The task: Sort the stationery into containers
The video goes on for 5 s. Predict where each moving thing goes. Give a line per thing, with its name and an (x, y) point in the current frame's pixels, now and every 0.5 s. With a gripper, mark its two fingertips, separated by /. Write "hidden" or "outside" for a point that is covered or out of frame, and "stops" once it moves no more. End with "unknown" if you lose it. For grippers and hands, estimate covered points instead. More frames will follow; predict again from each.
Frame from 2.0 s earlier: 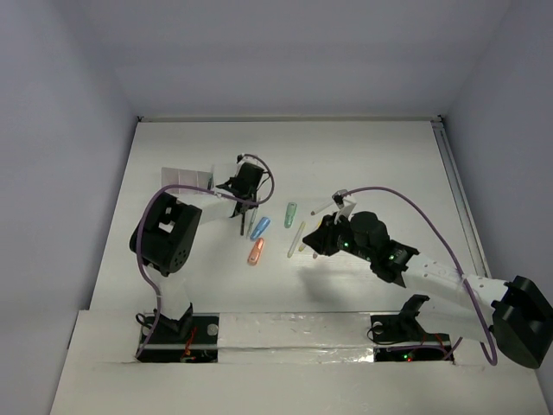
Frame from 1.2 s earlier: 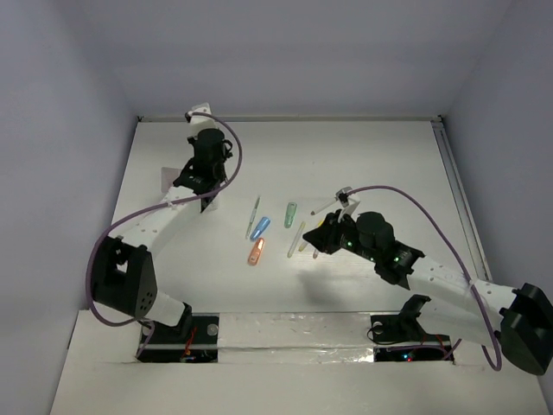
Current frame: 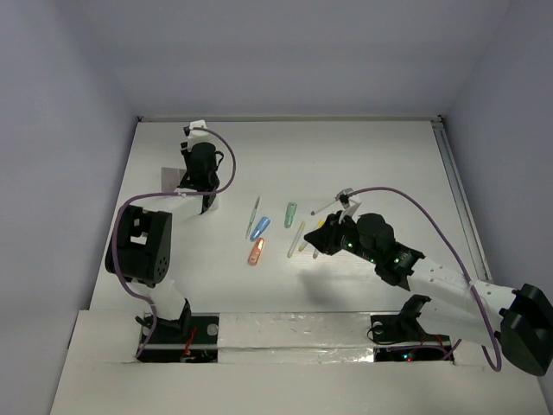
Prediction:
robot's left gripper: (190, 155)/(200, 153) (215, 145)/(219, 144) (254, 198)/(263, 199) (253, 204)/(261, 205) (251, 201)/(255, 201) (247, 149)/(251, 149) (194, 150)/(198, 149) (191, 158)/(195, 157) (190, 155)/(199, 152) (223, 150)/(226, 149) (248, 219)/(264, 219)

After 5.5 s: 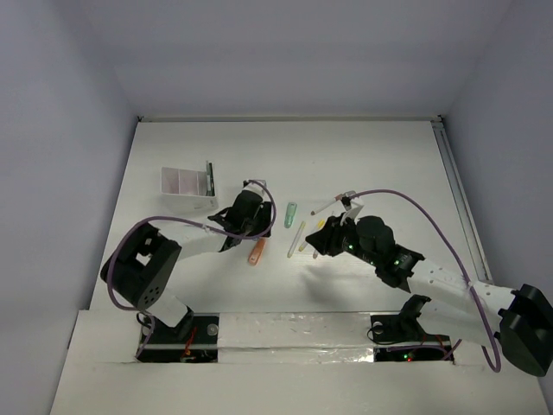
blue correction tape: hidden (259, 227) hidden hidden hidden hidden hidden (175, 190) stops
robot's left gripper: (255, 224)/(269, 226) (253, 217)/(261, 218) (245, 171)/(253, 171) (176, 146)/(184, 142) (160, 156)/(168, 154) (158, 163)/(166, 161) (155, 166)/(168, 162) (215, 154)/(218, 153) (281, 203)/(292, 204) (283, 212)/(298, 214) (285, 207)/(290, 208)
robot's right gripper: (306, 237)/(311, 235) (307, 237)/(311, 235) (307, 236)/(311, 235) (307, 235)/(311, 233) (307, 234)/(312, 233) (307, 234)/(312, 233) (308, 234)/(312, 232) (314, 230)/(314, 230) (329, 222)/(340, 221) (327, 224)/(339, 224) (325, 225)/(336, 225)

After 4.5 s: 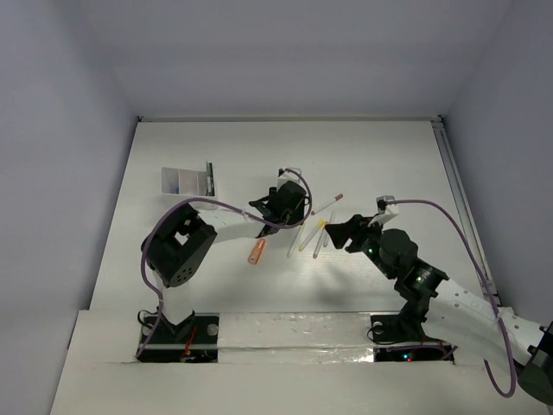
orange correction tape: (256, 252) (256, 252) (256, 252) (256, 252) (256, 252) (256, 252) (256, 252) (256, 252) (256, 252) (249, 223) (226, 144)
robot's left gripper: (284, 211)/(299, 213) (285, 208)/(291, 209) (248, 168)/(256, 168) (167, 167)/(174, 165) (163, 177)/(171, 174) (163, 176)/(177, 172) (245, 204)/(251, 204) (253, 234)/(269, 238) (253, 242)/(267, 244) (252, 242)/(259, 243) (212, 130)/(219, 128)
robot's right gripper: (327, 224)/(339, 224) (325, 225)/(336, 225) (323, 227)/(333, 226) (321, 229)/(331, 228) (320, 231)/(330, 229) (320, 231)/(330, 229) (324, 231)/(325, 230) (317, 231)/(333, 230) (315, 213)/(330, 210) (318, 203)/(332, 201) (313, 205)/(326, 204)

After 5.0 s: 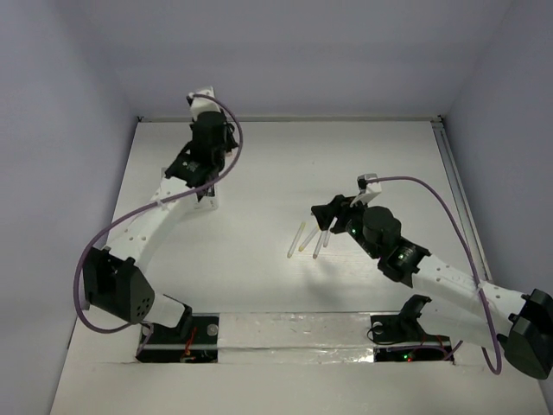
robot's left gripper: (218, 133)/(226, 131) (164, 155)/(171, 153) (163, 164)/(170, 162) (160, 167)/(172, 165) (223, 158)/(226, 158) (321, 187)/(328, 190) (339, 191)/(347, 197) (332, 197)/(338, 202) (321, 189)/(324, 191) (247, 129)/(251, 129) (187, 155)/(191, 153)
robot's right gripper: (313, 206)/(327, 204) (313, 206)/(326, 204) (311, 207)/(325, 205) (311, 208)/(324, 206) (327, 203)/(327, 203) (369, 195)/(371, 196) (368, 196)/(371, 197) (364, 197)/(367, 197) (361, 197)/(363, 197) (352, 201)/(354, 201) (349, 201)/(352, 201)

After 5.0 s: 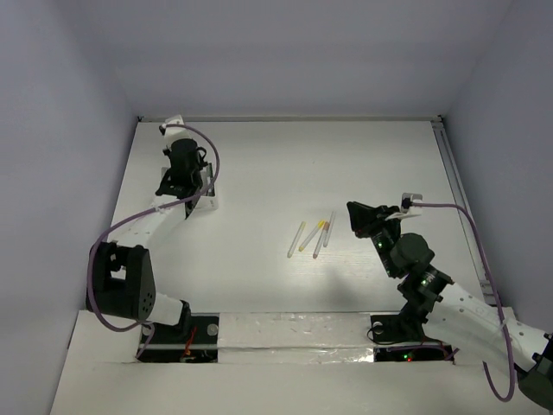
robot's left gripper: (188, 152)/(192, 150) (180, 158)/(184, 157) (179, 164)/(183, 162) (176, 161)/(187, 156) (270, 181)/(272, 181) (293, 235)/(301, 238) (295, 229)/(304, 232) (291, 223)/(294, 224) (254, 161)/(257, 160) (185, 154)/(188, 152) (174, 159)/(177, 157)
robot's right gripper: (349, 201)/(352, 201) (347, 202)/(349, 202) (347, 202)/(349, 202) (345, 202)/(348, 203) (346, 202)/(346, 202) (340, 204)/(340, 204) stops

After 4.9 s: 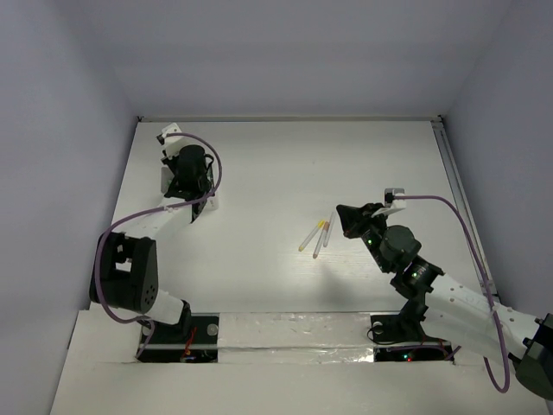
robot's left gripper: (175, 157)/(178, 155) (172, 160)/(175, 159) (171, 164)/(178, 160) (225, 157)/(228, 157) (298, 213)/(306, 217) (311, 228)/(319, 232) (311, 226)/(316, 229) (284, 203)/(288, 204) (196, 140)/(200, 138) (174, 162)/(178, 160) (173, 166)/(180, 163)

